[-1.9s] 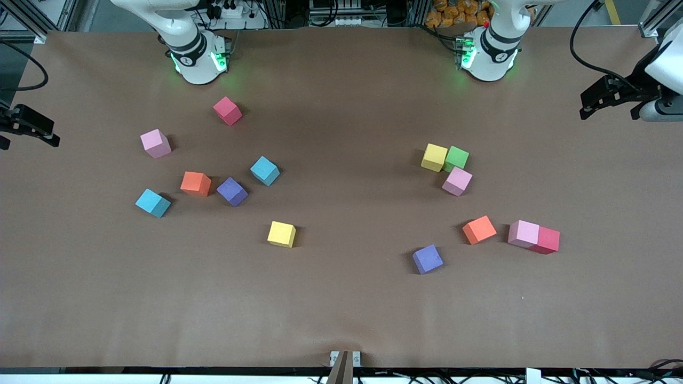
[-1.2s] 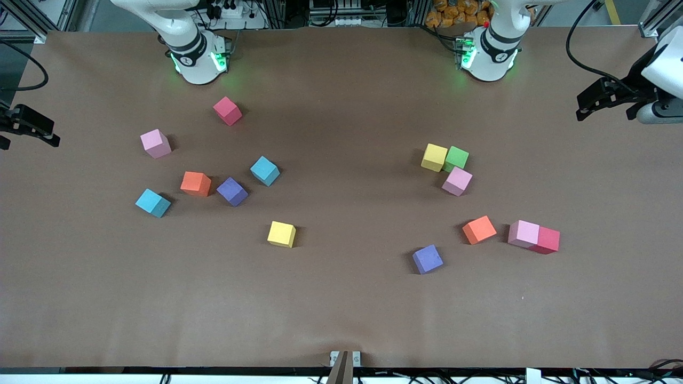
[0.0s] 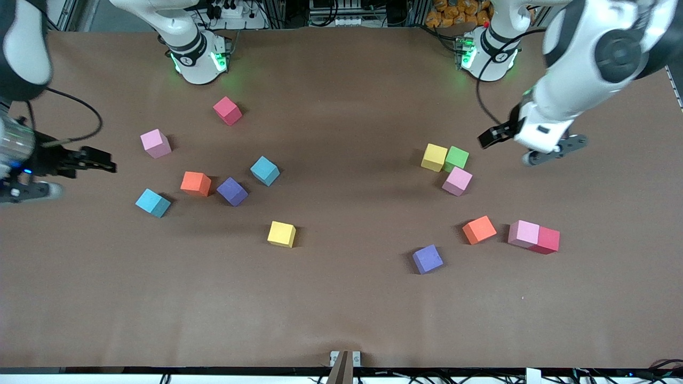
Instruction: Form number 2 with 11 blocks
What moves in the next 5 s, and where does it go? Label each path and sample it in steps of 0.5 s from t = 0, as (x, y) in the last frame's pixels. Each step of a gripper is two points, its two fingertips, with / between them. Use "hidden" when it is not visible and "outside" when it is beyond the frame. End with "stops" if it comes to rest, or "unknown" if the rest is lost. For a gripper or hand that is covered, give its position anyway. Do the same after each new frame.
yellow block: (434, 158) (434, 158) (434, 158) (434, 158) (434, 158) (434, 158) (434, 158) (426, 161) (402, 157) (376, 147) hidden
robot's left gripper: (485, 146)/(517, 133) (455, 155)/(478, 134) (435, 160)/(449, 136) (433, 165)/(444, 141) (431, 168)/(440, 144) (428, 169)/(438, 145) (427, 166)/(434, 151) (419, 166)/(428, 154) (392, 158)/(405, 150) (366, 145)/(381, 140) (341, 126)/(357, 123)
robot's right gripper: (78, 174)/(115, 169) (159, 207)/(194, 197) (196, 218)/(230, 211) (204, 204)/(237, 202) (206, 185)/(237, 189) (227, 171)/(254, 181) (241, 169)/(265, 180) (244, 168)/(267, 180) (254, 166)/(276, 179) (258, 169)/(272, 177) (254, 172)/(269, 180)

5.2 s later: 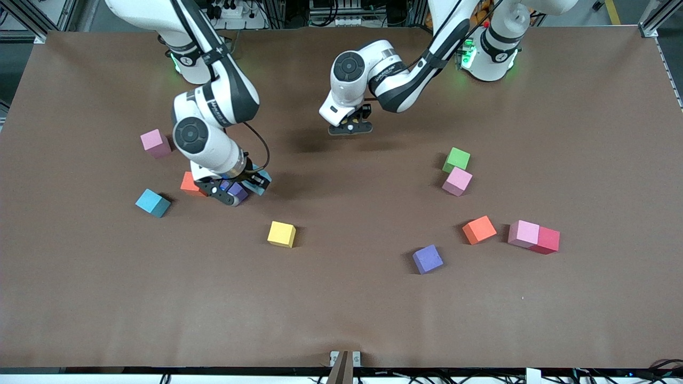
light blue block: (257, 181) (250, 186) (244, 190) (242, 188) (247, 180) (270, 158) (295, 131) (309, 118) (313, 114) (317, 115) (320, 117)
robot's left gripper: (339, 122)/(354, 120) (335, 113)/(350, 113) (334, 111)/(349, 110) (332, 113)/(349, 112) (322, 114)/(348, 111) (341, 117)/(370, 110) (404, 157)/(430, 140) (443, 174)/(472, 164) (433, 169)/(461, 174) (436, 163)/(462, 176) (444, 164)/(470, 178)
robot's right gripper: (249, 176)/(263, 184) (240, 181)/(254, 190) (234, 185)/(248, 195) (226, 188)/(239, 198) (237, 177)/(251, 188) (264, 154)/(276, 166) (288, 120)/(296, 134) (305, 111)/(311, 125) (309, 106)/(314, 121) (313, 108)/(317, 122) (315, 112)/(319, 126)

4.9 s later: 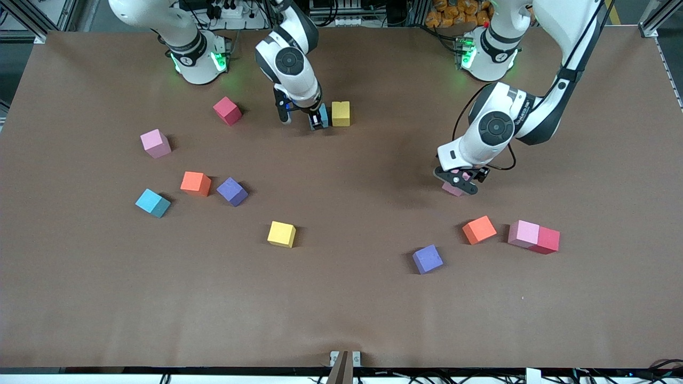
pink block: (457, 181) (457, 181) (456, 181) (455, 181) (455, 182) (456, 189) (454, 195) (442, 193) (427, 188) (408, 177) (387, 153)
robot's left gripper: (444, 164)/(469, 177) (448, 167)/(474, 180) (445, 171)/(470, 184) (446, 172)/(472, 184) (448, 174)/(469, 185) (453, 183)/(468, 191) (450, 189)/(466, 196) (430, 186)/(446, 192) (418, 180)/(434, 186) (405, 171)/(420, 178) (382, 143)/(394, 154)
robot's right gripper: (315, 111)/(319, 125) (319, 112)/(321, 126) (320, 110)/(323, 124) (323, 110)/(324, 124) (321, 106)/(324, 126) (322, 101)/(325, 124) (322, 99)/(326, 122) (321, 95)/(326, 118) (314, 96)/(319, 120) (296, 124)/(304, 149) (270, 162)/(282, 186)

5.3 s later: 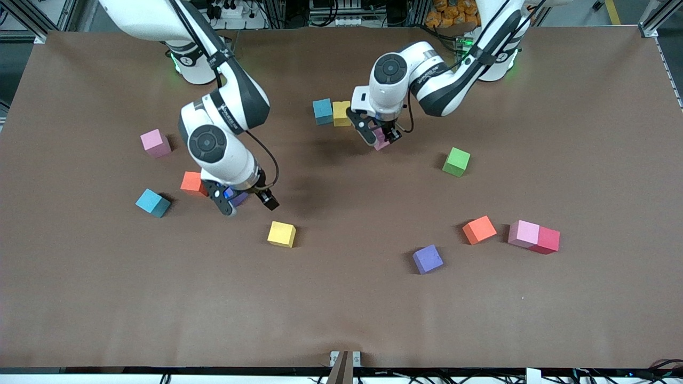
pink block: (379, 138) (380, 124) (374, 115) (370, 114) (365, 114) stops
robot's left gripper: (377, 127)/(387, 139) (381, 116)/(385, 130) (375, 106)/(377, 120) (371, 106)/(372, 120) (366, 104)/(367, 118) (365, 111)/(366, 125) stops
robot's right gripper: (256, 179)/(273, 203) (250, 196)/(271, 217) (246, 206)/(272, 222) (255, 219)/(284, 225) (259, 232)/(288, 235) (264, 238)/(292, 242) (263, 239)/(292, 243) (265, 238)/(293, 242) (267, 237)/(292, 241) (271, 238)/(290, 241) (272, 241)/(289, 244)

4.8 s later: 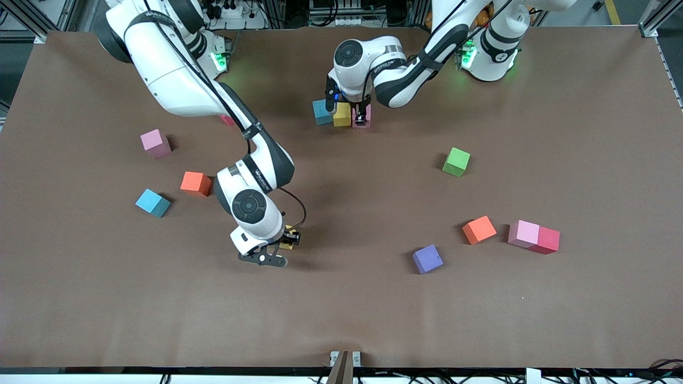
yellow block: (283, 237) (284, 238) (285, 238) (286, 238) (289, 238) (296, 235) (312, 224) hidden hidden hidden hidden
robot's left gripper: (362, 108)/(362, 122) (361, 104)/(362, 123) (361, 101)/(362, 125) (358, 102)/(359, 125) (357, 98)/(360, 123) (380, 122)/(391, 147) (429, 155)/(452, 175) (434, 155)/(462, 166) (446, 156)/(474, 164) stops
robot's right gripper: (271, 240)/(290, 243) (272, 241)/(290, 244) (273, 241)/(290, 243) (273, 241)/(291, 244) (277, 240)/(295, 242) (282, 238)/(300, 240) (299, 229)/(317, 229) (323, 211)/(341, 210) (354, 173)/(371, 171) (366, 147)/(383, 144) (362, 146)/(378, 144)

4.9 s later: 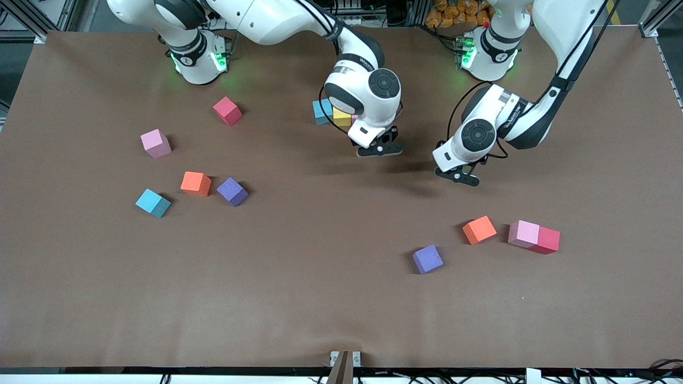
green block: (457, 161) (457, 161) (457, 161) hidden hidden hidden hidden hidden hidden (454, 179) (454, 184)
robot's left gripper: (445, 153)/(472, 160) (443, 154)/(470, 161) (444, 152)/(470, 160) (446, 156)/(473, 164) (448, 157)/(472, 164) (448, 158)/(468, 164) (450, 159)/(465, 164) (450, 162)/(465, 166) (453, 167)/(468, 171) (451, 173)/(466, 177) (448, 179)/(463, 182)
robot's right gripper: (362, 147)/(379, 145) (358, 142)/(374, 140) (356, 140)/(372, 139) (354, 140)/(370, 139) (353, 140)/(369, 139) (352, 139)/(368, 138) (353, 138)/(368, 137) (353, 138)/(368, 137) (353, 137)/(369, 136) (353, 135)/(369, 135) (349, 134)/(374, 133)

